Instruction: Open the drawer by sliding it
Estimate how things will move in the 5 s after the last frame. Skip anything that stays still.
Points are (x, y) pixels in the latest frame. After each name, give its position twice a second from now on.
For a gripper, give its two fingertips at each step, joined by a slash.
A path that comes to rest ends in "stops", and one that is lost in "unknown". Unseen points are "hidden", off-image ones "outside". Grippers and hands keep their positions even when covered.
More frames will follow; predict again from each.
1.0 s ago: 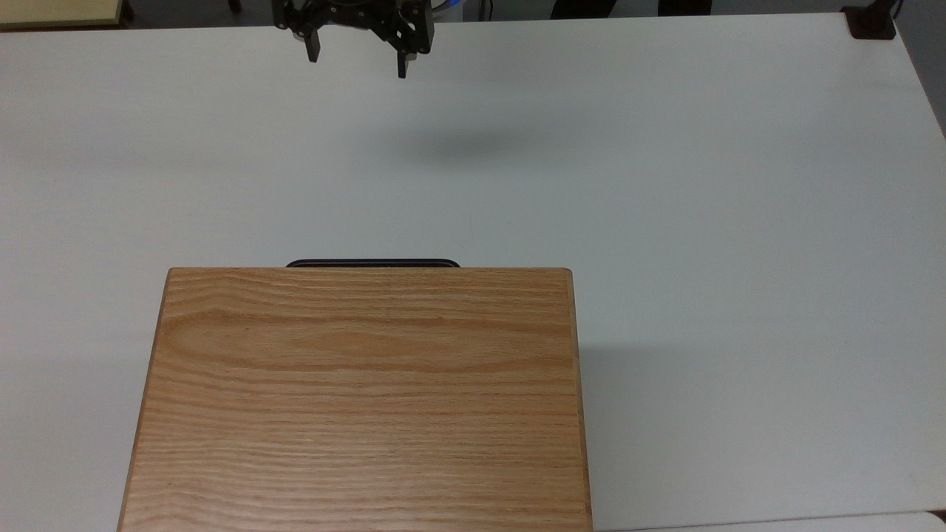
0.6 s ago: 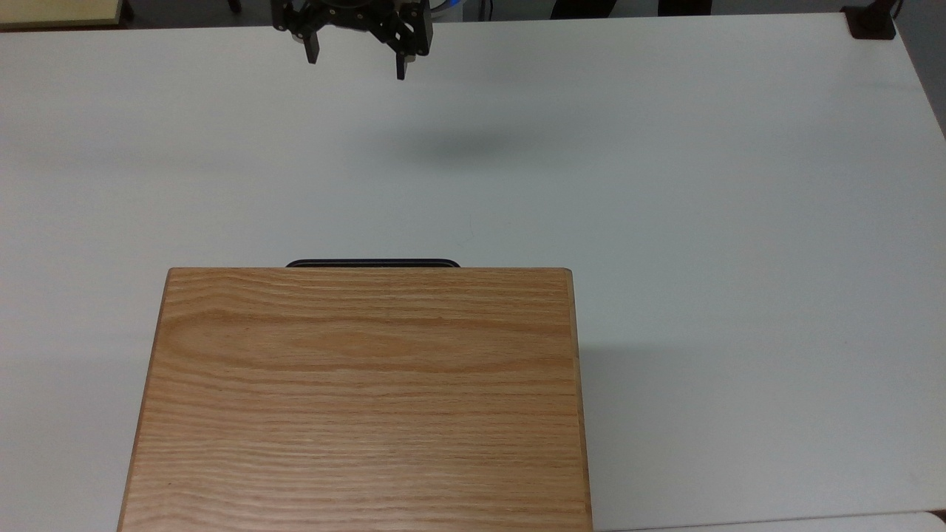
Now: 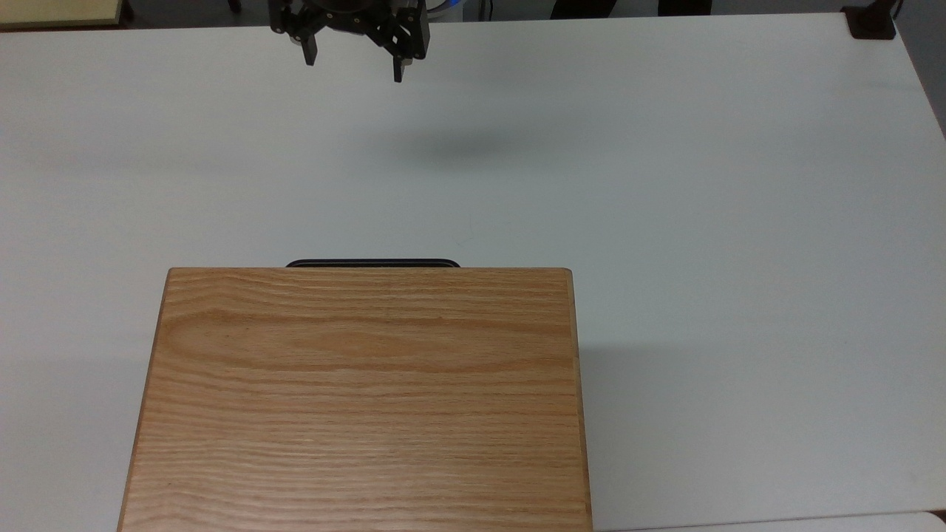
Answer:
wooden drawer with black handle: (371, 387) (371, 387) (371, 387) (371, 387) (371, 387) (371, 387) (371, 387) (371, 387) (371, 387) (371, 375) (376, 290)
gripper: (319, 59)/(397, 74) (321, 51)/(386, 87) (345, 79)/(378, 131) (354, 134)/(357, 186) (367, 202)/(354, 247) (382, 239)/(374, 269) (376, 255)/(371, 270) (375, 260)/(370, 275) (373, 266)/(371, 274) (375, 259)/(373, 266) (379, 177)/(377, 183)

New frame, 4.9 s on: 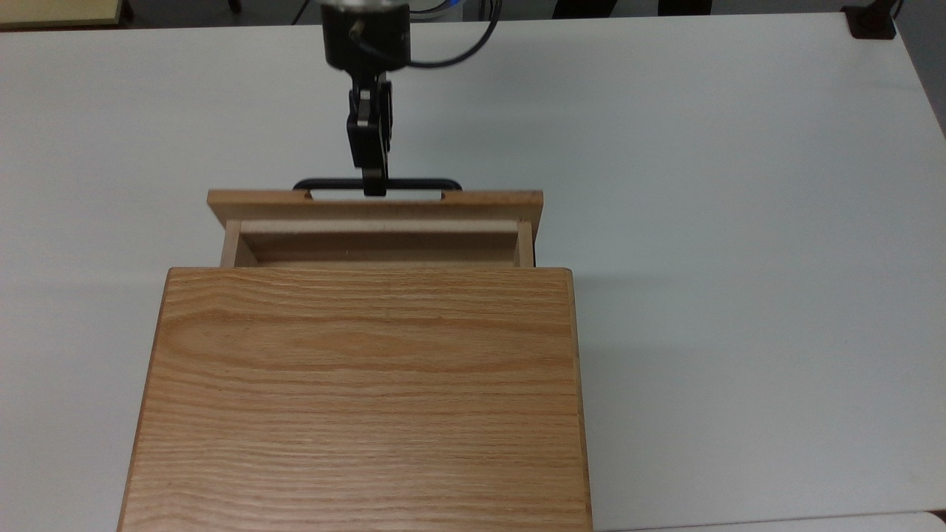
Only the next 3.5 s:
wooden drawer with black handle: (375, 299) (379, 235) (380, 226) stops
gripper: (379, 189)/(377, 195) (381, 124)/(380, 130) (375, 114)/(372, 123) (355, 56)/(344, 82) outside/(356, 35) outside/(380, 4) (321, 2)/(399, 18) (326, 51)/(404, 52)

